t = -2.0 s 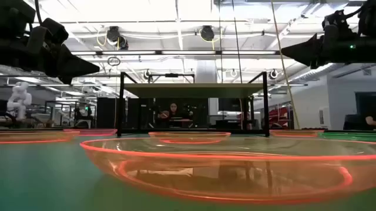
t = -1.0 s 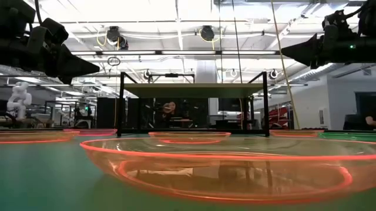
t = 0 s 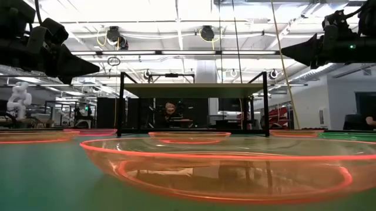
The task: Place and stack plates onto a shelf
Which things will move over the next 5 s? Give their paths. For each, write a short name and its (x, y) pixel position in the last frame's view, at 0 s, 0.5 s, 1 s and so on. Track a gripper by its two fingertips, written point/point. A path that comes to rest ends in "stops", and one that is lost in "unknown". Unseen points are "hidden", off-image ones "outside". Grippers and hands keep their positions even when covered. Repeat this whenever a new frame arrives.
robot's right gripper: (283, 54)/(283, 55) (283, 54)/(283, 55) (283, 54)/(283, 55) (284, 50)/(283, 55) (284, 49)/(283, 56) (284, 50)/(283, 57) (284, 29)/(282, 36) (270, 61)/(270, 66) (262, 70)/(262, 74) (257, 52)/(257, 55) (237, 88)/(234, 90)

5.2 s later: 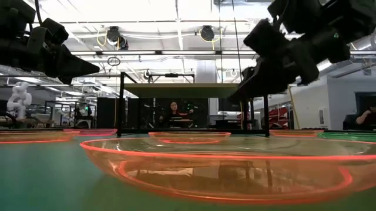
translucent orange plate: (189, 138) (189, 138) (203, 136) (205, 115) (188, 63) (188, 49) (192, 45) (203, 54) (220, 77) (228, 82) (229, 82)
robot's right gripper: (232, 102)/(229, 103) (227, 140)/(220, 135) (223, 145)/(221, 141) (218, 138)/(218, 138) (192, 43)/(192, 43) (194, 3)/(194, 3) (192, 25)/(192, 25) (194, 36)/(194, 36) (212, 69)/(212, 69) (218, 83)/(218, 83) (213, 80)/(213, 80)

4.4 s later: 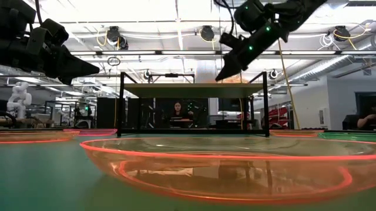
robot's left gripper: (99, 71)/(99, 71) (99, 71)/(99, 71) (99, 71)/(99, 71) (99, 71)/(99, 71) (100, 70)/(100, 70) (102, 43)/(102, 43) (101, 26)/(101, 26) (112, 53)/(112, 53) (82, 90)/(82, 90) (45, 121)/(45, 121) (20, 126)/(20, 126)
robot's right gripper: (217, 79)/(217, 79) (213, 81)/(213, 80) (212, 65)/(214, 64) (223, 7)/(222, 11) (239, 21)/(237, 24) (241, 20)/(240, 23) (239, 26)/(238, 28) (239, 26)/(238, 28) (240, 27)/(238, 29) stops

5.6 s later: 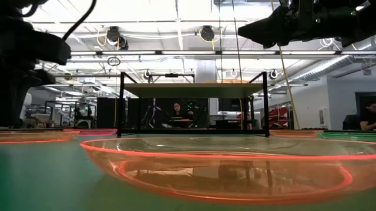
translucent orange plate: (34, 137) (34, 137) (34, 137) (35, 137) (36, 137) (36, 137) (36, 137) (42, 126) (47, 130) (90, 107) (157, 63)
robot's left gripper: (8, 127)/(8, 127) (4, 127)/outside (3, 128)/outside (3, 136)/outside (4, 139)/outside (8, 131)/(4, 132) (10, 135)/(7, 136) (16, 142)/(13, 144) (15, 146)/(15, 147) (74, 93)/(74, 93) (147, 53)/(147, 53)
robot's right gripper: (240, 29)/(238, 31) (240, 30)/(238, 32) (240, 30)/(238, 31) (240, 30)/(238, 31) (240, 29)/(238, 31) (240, 29)/(238, 31) (240, 29)/(238, 31) (240, 29)/(238, 31) (240, 29)/(238, 31) (240, 28)/(238, 30) (268, 1)/(267, 4)

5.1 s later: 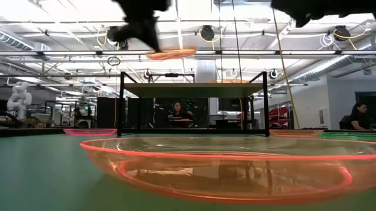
translucent orange plate: (171, 54) (206, 58) (227, 65) (228, 80) (227, 81) stops
robot's left gripper: (162, 51)/(162, 51) (208, 54)/(208, 54) (215, 66)/(215, 66) (213, 63)/(213, 66) (189, 13)/(189, 14) outside (139, 19)/(139, 18) stops
robot's right gripper: outside/(273, 1) outside/(278, 1) outside/(278, 0) outside/(278, 0) (279, 5)/(277, 8) (270, 21)/(268, 24) (273, 49)/(271, 52) (313, 105)/(311, 106) (326, 116)/(326, 117) (340, 128)/(340, 128) (336, 118)/(334, 119)

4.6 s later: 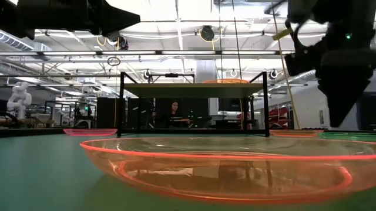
translucent green plate: (354, 137) (354, 137) (354, 137) (354, 137) (354, 137) (354, 137) (353, 137) (351, 137) (349, 138) (348, 138) (346, 133)
robot's right gripper: (335, 123)/(335, 124) (349, 120)/(346, 122) (302, 57)/(300, 58) (349, 105)/(341, 103) (371, 140)/(360, 132) (367, 133)/(365, 132) (362, 125)/(361, 125) outside/(368, 130) (374, 114)/(366, 114) outside/(374, 136) outside

